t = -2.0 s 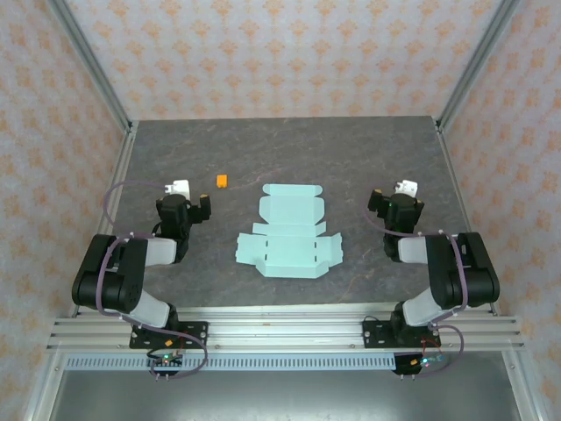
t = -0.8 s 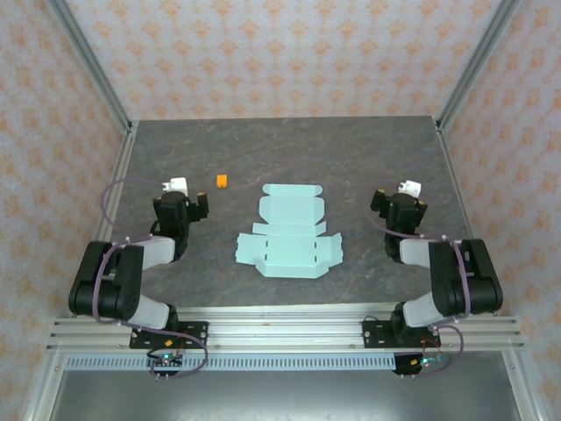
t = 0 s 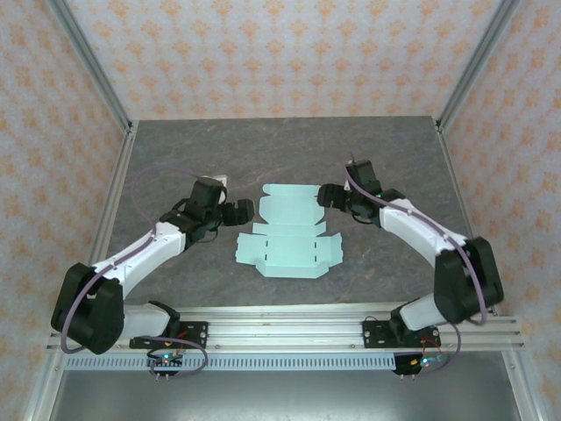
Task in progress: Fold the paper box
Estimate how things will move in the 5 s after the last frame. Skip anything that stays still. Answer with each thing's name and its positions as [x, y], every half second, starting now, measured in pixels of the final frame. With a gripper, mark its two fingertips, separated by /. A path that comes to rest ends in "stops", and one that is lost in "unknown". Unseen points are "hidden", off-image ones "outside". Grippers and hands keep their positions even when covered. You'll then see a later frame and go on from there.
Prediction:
mint green paper box: [290, 233] [290, 233] [288, 228] [299, 206] [303, 206] [303, 206] [302, 194] [302, 209] [299, 201] [284, 178] [276, 140]
robot's left gripper: [223, 209]/[249, 207] [219, 213]/[245, 212] [212, 214]/[239, 211] [227, 217]/[249, 211] [245, 217]/[261, 215] [256, 222]/[266, 222] [241, 213]/[260, 214] [250, 139]/[273, 156] [279, 159]/[286, 175] [258, 157]/[259, 157] [232, 139]/[232, 139]
robot's right gripper: [323, 196]/[347, 200] [312, 204]/[325, 206] [319, 198]/[319, 198] [338, 178]/[338, 178] [341, 181]/[341, 181] [342, 180]/[342, 180] [333, 161]/[333, 161] [312, 163]/[312, 163] [311, 167]/[311, 167] [325, 145]/[342, 133] [331, 139]/[346, 139]

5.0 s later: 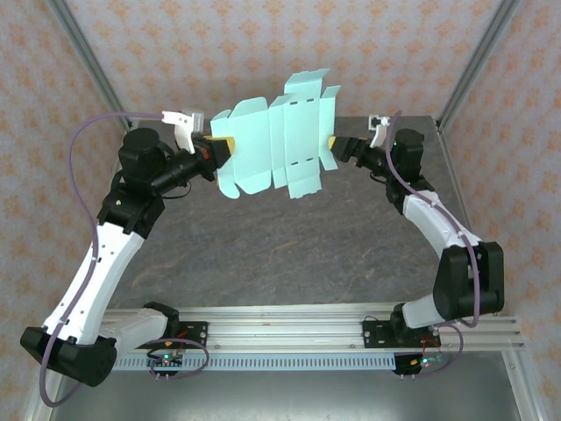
mint green paper box: [276, 140] [280, 131] [280, 141] [280, 151] [282, 172] [284, 194] [287, 215] [284, 216] [282, 216] [281, 218] [287, 209]
robot's left gripper: [232, 139]/[232, 139] [233, 136]/[234, 136] [232, 136]/[232, 136] [227, 161]/[234, 159] [204, 186]/[228, 182] [235, 164]/[254, 176] [255, 171]/[256, 172] [255, 168]/[255, 168] [254, 168]/[254, 168] [255, 169]/[255, 169] [228, 174]/[242, 175]
robot's right gripper: [330, 139]/[345, 140] [330, 131]/[334, 132] [330, 132]/[330, 132] [331, 143]/[331, 143] [325, 166]/[325, 166] [323, 176]/[323, 176] [319, 183]/[319, 183] stops

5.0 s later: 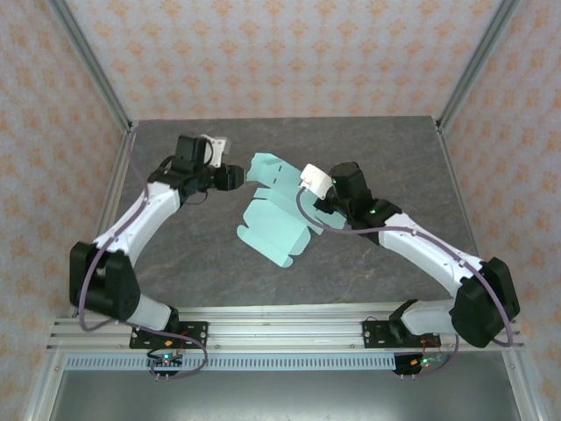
mint green paper box: [287, 209] [282, 222] [283, 220] [283, 220] [284, 221] [282, 222] [281, 222] [281, 221] [283, 219] stops
robot's left gripper: [229, 174]/[242, 175] [264, 208]/[274, 207] [282, 216]/[284, 216] [284, 218]/[285, 218] [287, 219]/[287, 219] [289, 216]/[289, 216] [286, 216]/[289, 215] [277, 221]/[283, 220] [276, 225]/[280, 225] [276, 223]/[281, 222] [243, 215]/[254, 212]
robot's right gripper: [318, 181]/[318, 181] [313, 197]/[313, 197] [313, 195]/[313, 195] [314, 196]/[314, 196] [313, 197]/[313, 197] [304, 203]/[304, 203] [304, 204]/[304, 204] [306, 201]/[306, 201] [306, 198]/[306, 198] [305, 198]/[305, 198] [307, 192]/[307, 192]

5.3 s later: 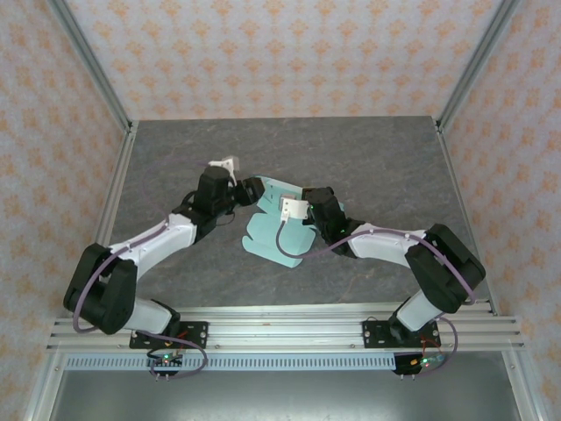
mint green paper box: [287, 220] [287, 219] [287, 219] [287, 217] [288, 216] [289, 211] [293, 205] [294, 212] stops
robot's left gripper: [249, 187]/[261, 184] [261, 181]/[275, 179] [270, 184]/[279, 181] [273, 179]/[278, 175] [269, 179]/[276, 174] [244, 196]/[258, 193] [247, 195]/[262, 198] [264, 191]/[275, 196] [273, 193]/[280, 196] [281, 199]/[289, 201] [272, 196]/[283, 199]
robot's right gripper: [304, 191]/[304, 191] [304, 191]/[304, 191] [305, 190]/[305, 190] [307, 187]/[307, 187] [306, 187]/[306, 187] [311, 185]/[311, 185] [316, 175]/[316, 175] [316, 183]/[316, 183] [316, 180]/[316, 180] stops

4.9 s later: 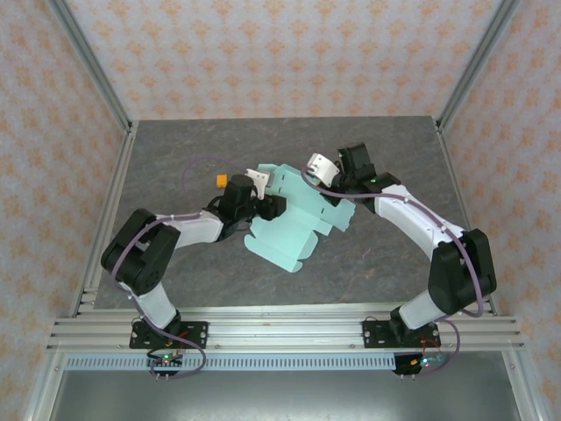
robot's left gripper: [276, 198]/[286, 201] [232, 191]/[246, 189] [212, 186]/[226, 182] [227, 186]/[240, 184] [228, 191]/[238, 189] [243, 189]/[253, 189] [251, 190]/[261, 192] [254, 191]/[263, 194] [258, 190]/[266, 194] [262, 188]/[270, 192] [264, 184]/[273, 189]
robot's right gripper: [320, 183]/[320, 183] [313, 185]/[313, 185] [306, 185]/[306, 185] [304, 186]/[304, 186] [303, 185]/[303, 185] [304, 184]/[304, 184] [306, 182]/[306, 182] [306, 181]/[306, 181] [306, 180]/[306, 180] [307, 180]/[307, 180] [311, 179]/[311, 179]

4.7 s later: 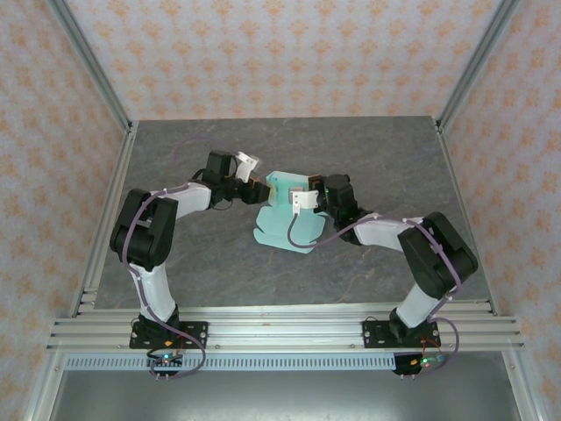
robot's left gripper: [263, 187]/[272, 191] [266, 184]/[274, 189] [268, 184]/[277, 189] [270, 184]/[278, 189] [269, 184]/[278, 190] [267, 182]/[279, 189] [269, 181]/[279, 187] [266, 179]/[278, 184] [268, 178]/[276, 180] [268, 177]/[274, 178] [265, 179]/[269, 179]

